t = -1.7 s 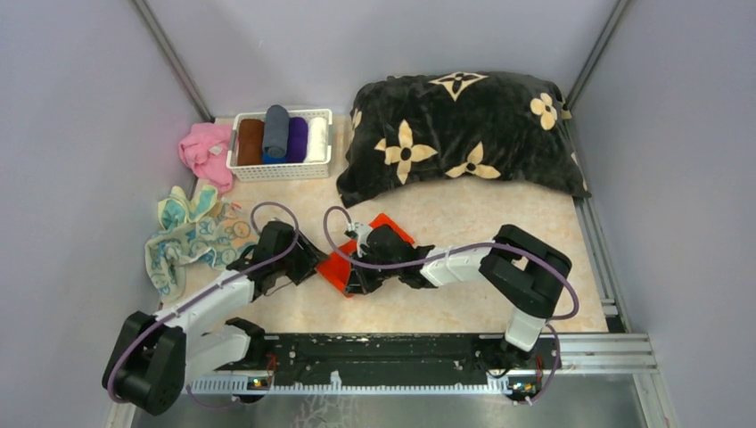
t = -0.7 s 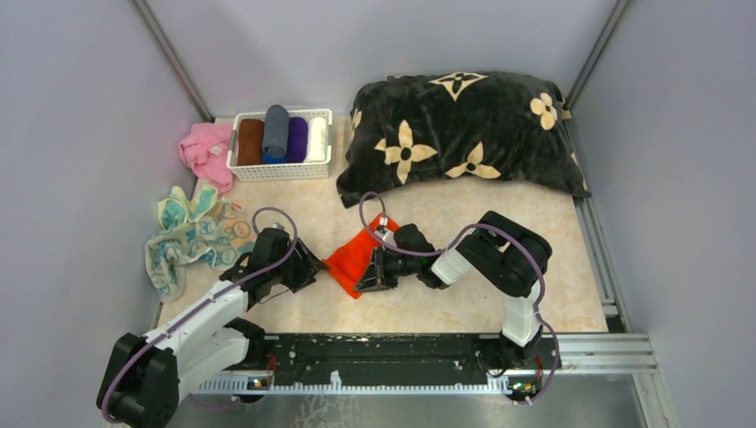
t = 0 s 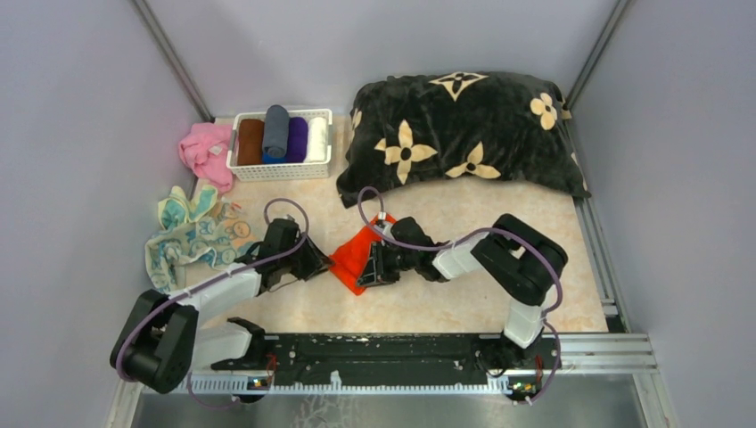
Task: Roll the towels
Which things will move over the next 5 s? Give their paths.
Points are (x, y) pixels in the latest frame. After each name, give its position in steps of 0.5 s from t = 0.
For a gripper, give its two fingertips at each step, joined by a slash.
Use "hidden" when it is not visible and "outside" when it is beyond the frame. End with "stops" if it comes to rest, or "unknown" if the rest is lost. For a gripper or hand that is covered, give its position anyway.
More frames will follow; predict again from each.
robot's right gripper: (356, 284)/(359, 284) (336, 279)/(345, 272) (348, 285)/(356, 277) (353, 285)/(360, 277) (357, 280)/(358, 279) (351, 285)/(352, 285) (356, 288)/(357, 288) (350, 280)/(358, 275) (354, 292)/(361, 282) (365, 282)/(369, 278) (359, 280)/(360, 280)

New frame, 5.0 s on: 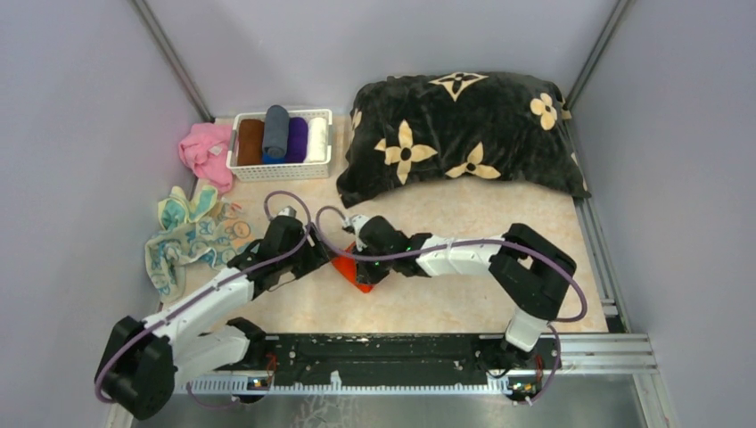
red towel: (370, 257) (370, 259) (370, 258) (368, 258) (367, 258) (366, 259) (363, 263) (360, 268) stops
robot's left gripper: (319, 264)/(337, 253) (319, 270)/(337, 259) (333, 266)/(343, 259) (336, 263)/(346, 257) (336, 263)/(347, 256) (327, 263)/(346, 252) (325, 267)/(342, 256) (334, 274)/(344, 267) (335, 273)/(344, 267) (335, 273)/(344, 266) (327, 267)/(344, 254)
robot's right gripper: (358, 279)/(359, 279) (356, 282)/(356, 282) (359, 278)/(362, 278) (353, 283)/(364, 272) (356, 288)/(365, 274) (365, 278)/(366, 276) (357, 288)/(358, 288) (356, 288)/(359, 288) (351, 282)/(363, 270) (353, 299)/(362, 282) (359, 286)/(360, 285)

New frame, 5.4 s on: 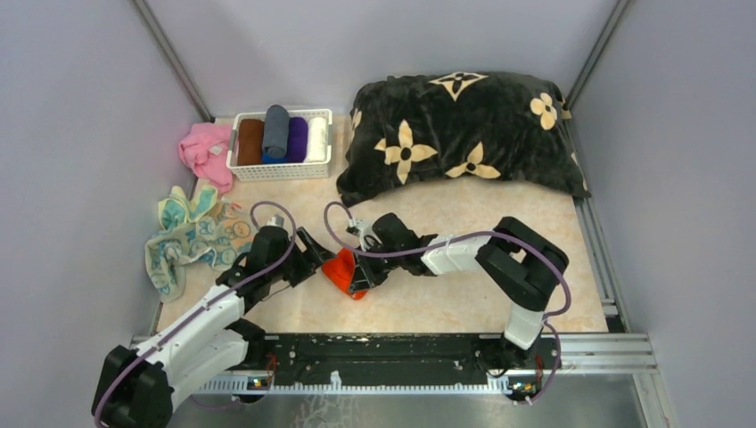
red towel: (350, 273) (352, 275) (353, 275) hidden (351, 270) (346, 273) (345, 273) (347, 268) (333, 240) (297, 157) (302, 126)
robot's left gripper: (316, 270)/(334, 255) (333, 274)/(342, 265) (335, 271)/(344, 264) (335, 271)/(345, 263) (325, 272)/(343, 259) (331, 283)/(344, 269) (344, 280)/(353, 268) (352, 274)/(357, 266) (333, 246)/(339, 239) (295, 154)/(302, 149) (302, 128)/(308, 124)
robot's right gripper: (351, 289)/(352, 288) (353, 289)/(356, 289) (353, 284)/(369, 271) (351, 296)/(362, 278) (360, 285)/(364, 281) (352, 287)/(355, 284) (346, 289)/(349, 287) (348, 286)/(352, 284) (362, 277)/(380, 268) (388, 254)/(411, 242) (394, 255)/(417, 243)

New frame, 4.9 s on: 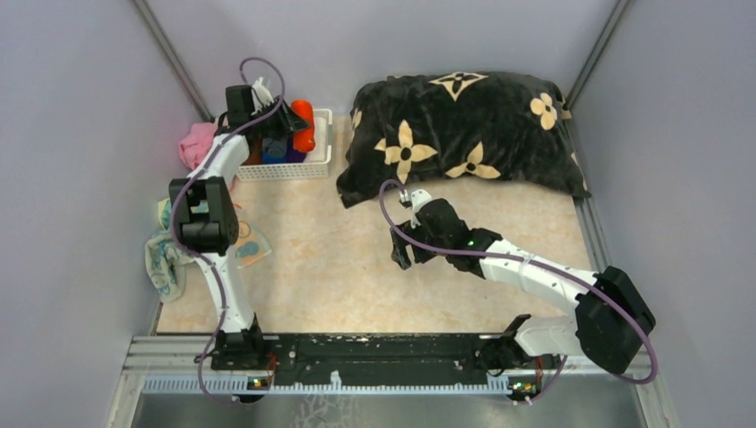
bunny print towel: (204, 246) (204, 246) (204, 246) (204, 246) (204, 246) (204, 246) (204, 246) (205, 246) (206, 246) (241, 247) (317, 251)
robot's left gripper: (302, 128)/(308, 125) (304, 133)/(311, 129) (303, 132)/(310, 129) (302, 133)/(308, 129) (302, 143)/(313, 136) (297, 140)/(316, 130) (281, 127)/(302, 116) (238, 165)/(265, 150) (241, 246)/(261, 231) (302, 240)/(302, 240) (422, 220)/(439, 219)
robot's right gripper: (394, 255)/(417, 243) (396, 258)/(418, 246) (396, 258)/(419, 246) (395, 255)/(418, 243) (394, 255)/(417, 244) (394, 255)/(418, 244) (396, 255)/(419, 243) (403, 252)/(427, 239) (404, 256)/(427, 243) (405, 253)/(428, 240) (421, 243)/(448, 233)

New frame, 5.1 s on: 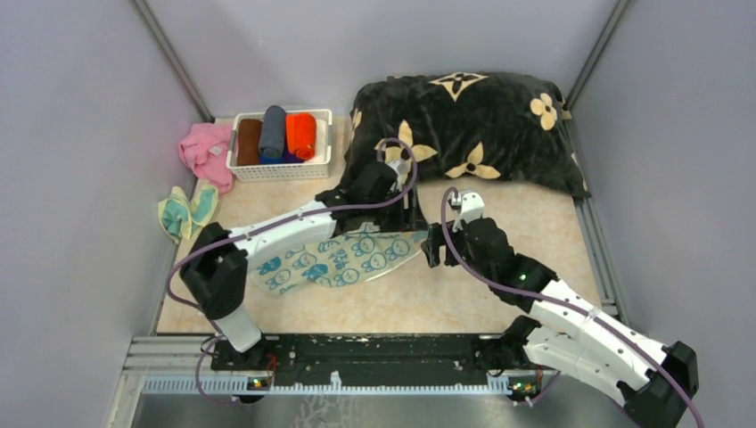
bunny print towel: (338, 252) (344, 248) (353, 251) (385, 258) (401, 261) stops
robot's left gripper: (408, 227)/(427, 225) (314, 252)/(334, 242) (299, 264)/(321, 253) (338, 248)/(360, 243) (311, 236)/(333, 228) (283, 228)/(302, 220) (281, 234)/(300, 227) (281, 234)/(300, 227) (281, 233)/(300, 226) stops
robot's right gripper: (423, 243)/(451, 234) (403, 247)/(425, 239) (391, 247)/(412, 241) (428, 289)/(450, 291) (450, 234)/(473, 237) (470, 220)/(480, 221) (471, 224)/(478, 225) (468, 218)/(475, 218) (467, 219)/(475, 219) (468, 218)/(477, 219) (468, 225)/(477, 226)

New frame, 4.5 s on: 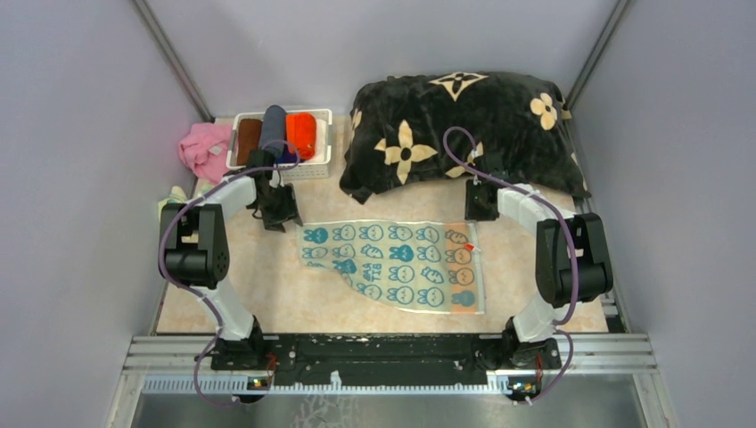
bunny print towel: (398, 262) (398, 262) (398, 262) (398, 262) (393, 246) (380, 202) (372, 195) (371, 255) (382, 243) (384, 228) (384, 240)
robot's left gripper: (285, 230)/(301, 224) (286, 229)/(301, 224) (288, 227)/(300, 223) (295, 227)/(303, 226) (299, 230)/(300, 230) (282, 189)/(282, 189) (231, 169)/(231, 169) (253, 205)/(253, 205) (292, 199)/(292, 199) (292, 186)/(292, 186) (287, 210)/(287, 210)
robot's right gripper: (468, 218)/(477, 219) (469, 225)/(477, 226) (474, 224)/(475, 225) (474, 224)/(475, 224) (474, 224)/(475, 224) (480, 193)/(481, 193) (502, 171)/(503, 171) (489, 203)/(490, 203) (478, 204)/(479, 204) (481, 187)/(482, 187) (485, 207)/(486, 207)

